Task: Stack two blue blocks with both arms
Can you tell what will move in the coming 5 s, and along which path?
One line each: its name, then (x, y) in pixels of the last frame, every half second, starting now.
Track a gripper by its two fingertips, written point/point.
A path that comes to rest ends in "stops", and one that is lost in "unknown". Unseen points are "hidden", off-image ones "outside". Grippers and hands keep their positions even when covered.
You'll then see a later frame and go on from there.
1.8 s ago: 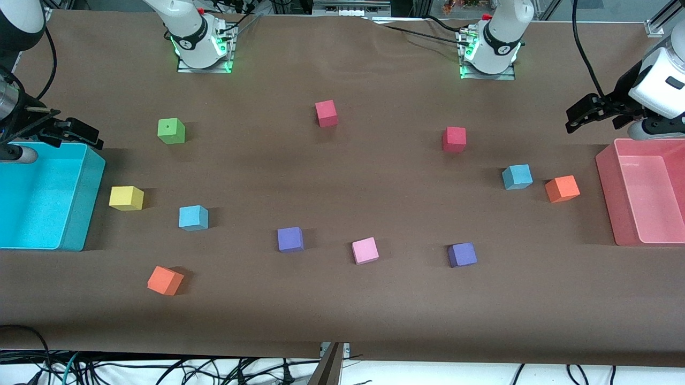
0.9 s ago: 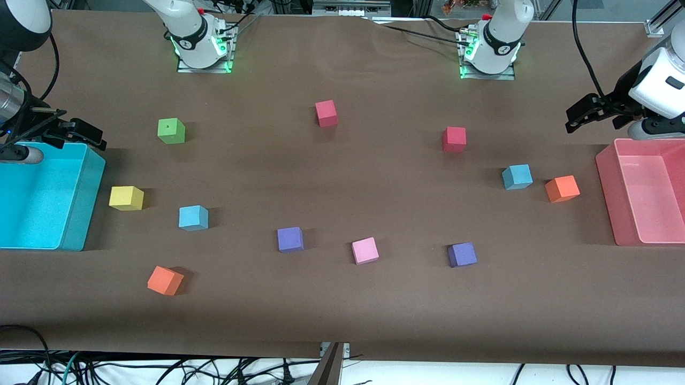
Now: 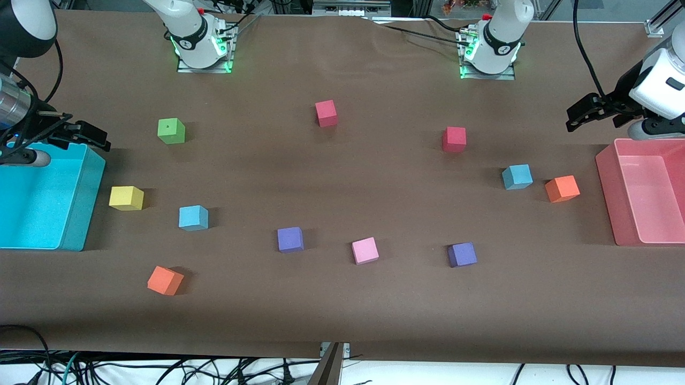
light blue block: (194, 218) (194, 218) (194, 218) (194, 218) (194, 218) (194, 218) (194, 218) (197, 218) (205, 218) (286, 206) (341, 198)
robot's left gripper: (570, 127)/(613, 123) (570, 126)/(613, 122) (570, 126)/(613, 122) (570, 125)/(614, 120) (572, 125)/(615, 120) (573, 124)/(616, 120) (573, 124)/(616, 120) (574, 125)/(617, 120) (575, 126)/(618, 121) (577, 130)/(620, 125) (582, 137)/(622, 130)
robot's right gripper: (69, 146)/(107, 148) (75, 146)/(113, 147) (80, 145)/(117, 146) (92, 154)/(128, 155) (145, 202)/(176, 202) (170, 221)/(198, 220) (178, 221)/(205, 220) (187, 221)/(204, 220) (195, 218)/(214, 216) (277, 206)/(296, 205) (333, 195)/(351, 194)

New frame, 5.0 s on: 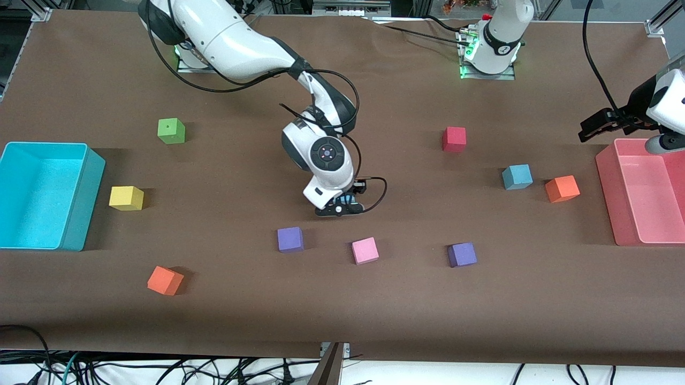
light blue block: (517, 176) (517, 176) (517, 176) (517, 176) (517, 176) (517, 176) (517, 176) (517, 179) (506, 181) (439, 179) (373, 187)
robot's left gripper: (582, 137)/(623, 130) (576, 141)/(615, 134) (562, 148)/(600, 142) (540, 156)/(574, 151) (510, 173)/(539, 169) (507, 174)/(535, 171) (504, 178)/(531, 176) (507, 178)/(525, 176) (506, 181)/(525, 181) (426, 168)/(447, 171) (356, 183)/(375, 183)
robot's right gripper: (335, 196)/(353, 195) (339, 198)/(358, 197) (337, 200)/(366, 198) (324, 184)/(354, 173) (320, 190)/(344, 173) (319, 188)/(339, 168) (319, 192)/(335, 169) (320, 194)/(334, 170) (326, 192)/(340, 168) stops

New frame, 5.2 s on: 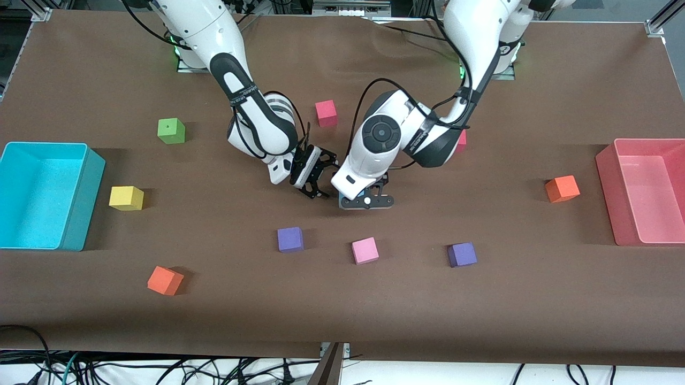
robot's left gripper: (345, 187)/(364, 187) (342, 191)/(360, 191) (339, 188)/(357, 187) (340, 188)/(358, 188) (334, 190)/(363, 189) (376, 200)/(408, 196) (486, 151)/(523, 153) (561, 114)/(603, 115) stops
robot's right gripper: (329, 194)/(342, 170) (328, 194)/(341, 170) (328, 194)/(341, 170) (328, 194)/(341, 170) (326, 191)/(340, 168) (318, 178)/(335, 157) (320, 162)/(335, 141) (293, 149)/(307, 128) (223, 153)/(243, 132) (132, 145)/(165, 128) (68, 136)/(108, 131)

